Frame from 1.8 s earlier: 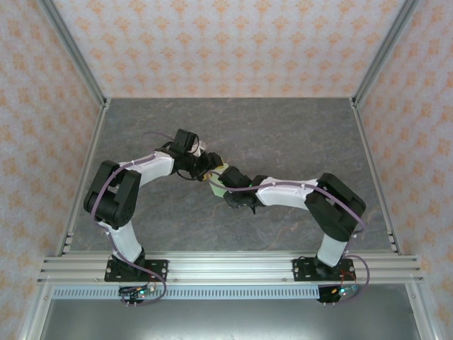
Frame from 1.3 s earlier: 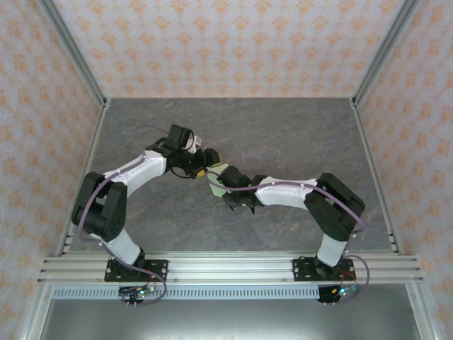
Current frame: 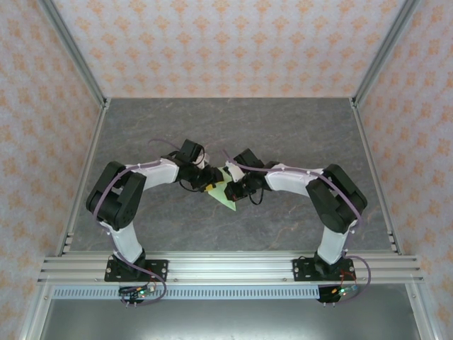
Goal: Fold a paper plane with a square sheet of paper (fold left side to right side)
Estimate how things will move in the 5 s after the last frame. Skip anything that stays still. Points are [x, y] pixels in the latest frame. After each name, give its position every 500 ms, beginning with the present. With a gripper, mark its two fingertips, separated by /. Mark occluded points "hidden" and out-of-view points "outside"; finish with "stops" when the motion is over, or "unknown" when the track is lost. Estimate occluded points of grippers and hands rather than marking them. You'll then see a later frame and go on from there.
robot's left gripper: [216, 186]/[223, 182] [217, 188]/[224, 183] [217, 187]/[224, 183] [217, 187]/[224, 183] [217, 187]/[224, 183] [217, 187]/[224, 183] [217, 187]/[224, 183] [217, 187]/[224, 183] [221, 176]/[225, 174] [225, 178]/[228, 176] [224, 180]/[227, 179]
robot's right gripper: [227, 196]/[227, 196] [226, 197]/[228, 197] [229, 181]/[235, 181] [226, 183]/[231, 184] [227, 188]/[228, 189] [231, 190]/[232, 190] stops

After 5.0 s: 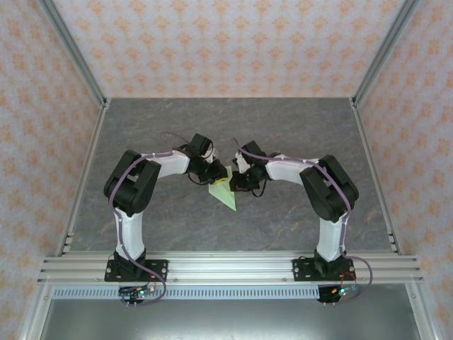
robot's right gripper: [232, 190]/[233, 190] [232, 186]/[236, 186] [223, 197]/[226, 198] [227, 201]/[230, 201] [226, 203]/[230, 203] [227, 204]/[230, 204] [231, 207]/[232, 207] [235, 211]/[235, 211] [241, 219]/[242, 219] [232, 204]/[232, 204] [234, 207]/[235, 207]

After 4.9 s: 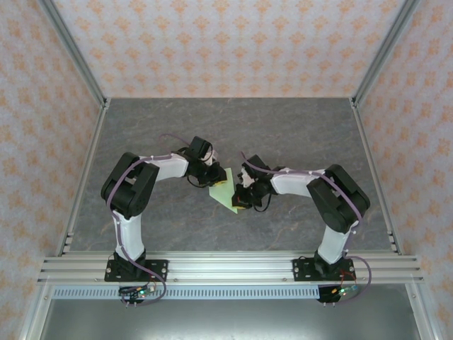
robot's left gripper: [223, 181]/[226, 180] [226, 182]/[228, 182] [232, 193]/[232, 192] [231, 195]/[232, 194] [230, 193]/[231, 193] [229, 185]/[229, 184] [225, 176]/[226, 176] [224, 170]/[225, 169] [213, 156]/[215, 155] [202, 156]/[209, 152] [217, 178]/[223, 175]
robot's right gripper: [234, 207]/[234, 207] [234, 207]/[235, 207] [234, 207]/[234, 207] [234, 207]/[235, 207] [235, 208]/[235, 208] [235, 208]/[235, 208] [235, 208]/[235, 208] [235, 208]/[236, 208] [234, 207]/[235, 207] [234, 187]/[244, 187] [242, 180]/[256, 181]

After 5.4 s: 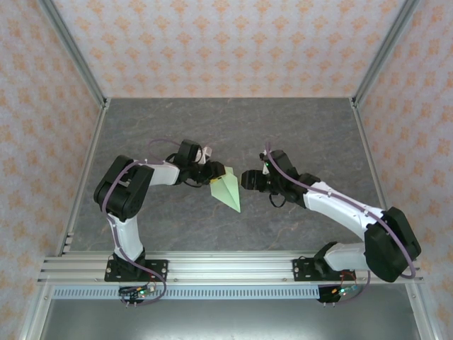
light green folded paper: [226, 186] [226, 183] [234, 135] [237, 137] [240, 140] [243, 142] [244, 163] [245, 184] [245, 188] stops
robot's left gripper: [221, 177]/[226, 173] [226, 166]/[226, 166] [228, 118]/[228, 118] [232, 108]/[232, 108] [236, 114]/[236, 114] [218, 126]/[229, 125] [158, 141]/[176, 136] [144, 143]/[163, 137] [162, 161]/[180, 155] [208, 172]/[220, 166] [235, 174]/[241, 170]
robot's right gripper: [244, 179]/[259, 180] [253, 168]/[267, 178] [259, 149]/[265, 156] [245, 149]/[248, 151] [243, 146]/[243, 147] [247, 152]/[248, 152] [255, 174]/[255, 174] [250, 189]/[250, 187] [233, 202]/[248, 189] [259, 170]/[282, 172] [271, 164]/[286, 174]

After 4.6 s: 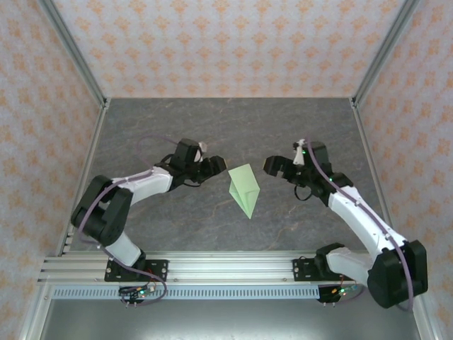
light green folded paper: [245, 188] [245, 188] [241, 187] [238, 188] [238, 191] [238, 192] [240, 194] [240, 195] [240, 197] stops
robot's left gripper: [214, 173]/[225, 167] [236, 173]/[240, 171] [231, 172]/[231, 172] [233, 172]/[233, 172] [233, 173]/[233, 173] [233, 173]/[233, 173] [234, 173]/[234, 173] [234, 174]/[234, 174] [232, 177]/[233, 177] [216, 172]/[226, 171] [227, 203]/[239, 209]
robot's right gripper: [266, 165]/[286, 172] [271, 164]/[286, 175] [257, 171]/[270, 178] [248, 170]/[255, 173] [247, 175]/[251, 178] [247, 180]/[250, 182] [249, 183]/[250, 184] [249, 187]/[251, 188] [250, 189]/[251, 189] [251, 194]/[251, 194] [246, 186]/[247, 187]

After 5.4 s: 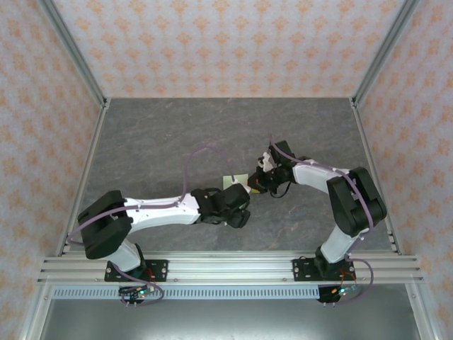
light green folded paper: [236, 198] [235, 199] [234, 200] [235, 199] [236, 197] [236, 193] [233, 189] [231, 188] [230, 186] stops
robot's left gripper: [231, 208]/[244, 216] [230, 209]/[241, 217] [228, 210]/[237, 216] [230, 211]/[235, 215] [232, 213]/[234, 214] [235, 205]/[237, 205] [236, 205]/[238, 205] [236, 200]/[236, 200] [234, 201]/[234, 201] stops
robot's right gripper: [247, 188]/[247, 189] [246, 189]/[246, 189] [245, 191]/[245, 191] [246, 191]/[246, 191] [249, 180]/[256, 183] [264, 183]/[275, 187] [251, 187]/[260, 191] [243, 189]/[251, 192] [236, 190]/[244, 193] [234, 186]/[241, 190] [232, 185]/[239, 188]

